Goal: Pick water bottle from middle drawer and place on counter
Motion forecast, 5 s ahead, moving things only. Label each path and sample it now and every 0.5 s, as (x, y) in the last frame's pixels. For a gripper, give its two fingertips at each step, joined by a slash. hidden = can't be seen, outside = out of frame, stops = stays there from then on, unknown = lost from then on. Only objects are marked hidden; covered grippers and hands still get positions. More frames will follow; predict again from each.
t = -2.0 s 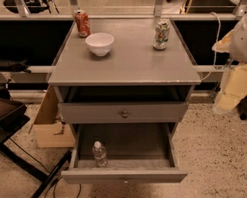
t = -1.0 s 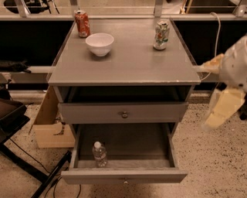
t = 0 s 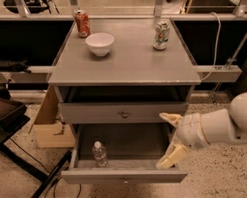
clear plastic water bottle: (100, 154) (100, 154) (100, 154) (100, 154) (100, 154) (100, 154) (100, 154) (100, 154) (98, 152) (99, 151) (100, 148)
robot gripper with yellow fingers: (160, 115)/(157, 167) (155, 122)/(151, 172) (143, 125)/(139, 170) (131, 128)/(126, 167) (123, 132)/(117, 169) (115, 134)/(108, 169) (108, 132)/(100, 167) (102, 134)/(94, 164) (94, 138)/(88, 156) (94, 138)/(89, 153) (95, 135)/(90, 150)

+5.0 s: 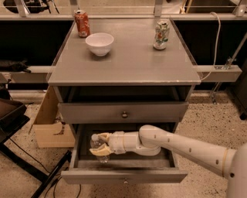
clear plastic water bottle: (100, 148) (98, 136) (99, 106) (109, 69) (113, 55) (114, 52) (116, 41) (125, 39) (138, 43) (143, 44) (144, 45)
robot gripper with yellow fingers: (95, 135)/(90, 150) (94, 120)/(86, 136) (95, 89)/(85, 104) (105, 54)/(95, 65) (109, 40)/(99, 49) (110, 37)/(100, 46) (113, 26)/(101, 34) (122, 26)/(113, 32) (135, 29)/(126, 36) (140, 31)/(132, 37) (141, 32)/(132, 39)

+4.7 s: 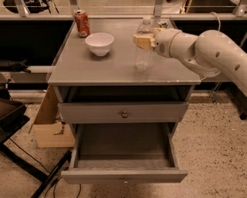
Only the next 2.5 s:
robot gripper with yellow fingers: (142, 31)/(133, 37) (140, 33)/(132, 39) (140, 33)/(131, 40) (141, 32)/(131, 40) (148, 31)/(126, 45) (154, 28)/(124, 49)

